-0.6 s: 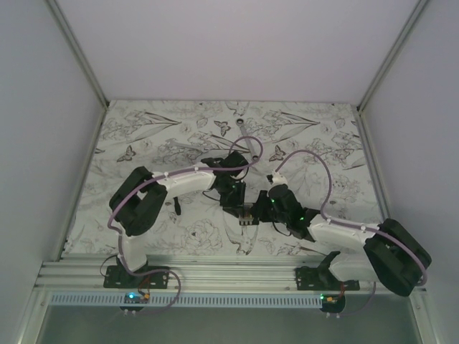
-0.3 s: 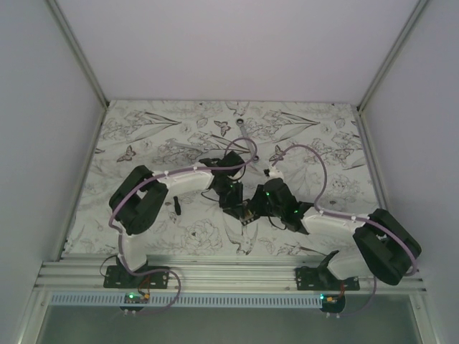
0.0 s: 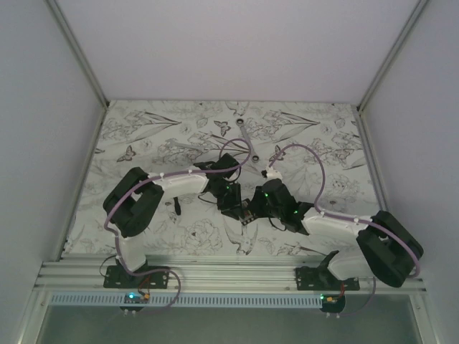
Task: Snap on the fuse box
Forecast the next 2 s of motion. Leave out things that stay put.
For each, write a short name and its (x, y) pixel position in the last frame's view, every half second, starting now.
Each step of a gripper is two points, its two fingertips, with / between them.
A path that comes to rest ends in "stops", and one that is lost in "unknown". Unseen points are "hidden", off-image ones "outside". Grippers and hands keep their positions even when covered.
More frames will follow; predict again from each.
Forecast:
robot's left gripper: (239, 220)/(243, 218) (198, 196)/(221, 192) (123, 189)/(148, 178) (138, 182)/(162, 180) (144, 177)/(167, 177)
robot's right gripper: (248, 207)/(251, 207) (279, 186)/(300, 187) (313, 179)/(337, 186) (308, 172)/(332, 175) (307, 167)/(330, 169)

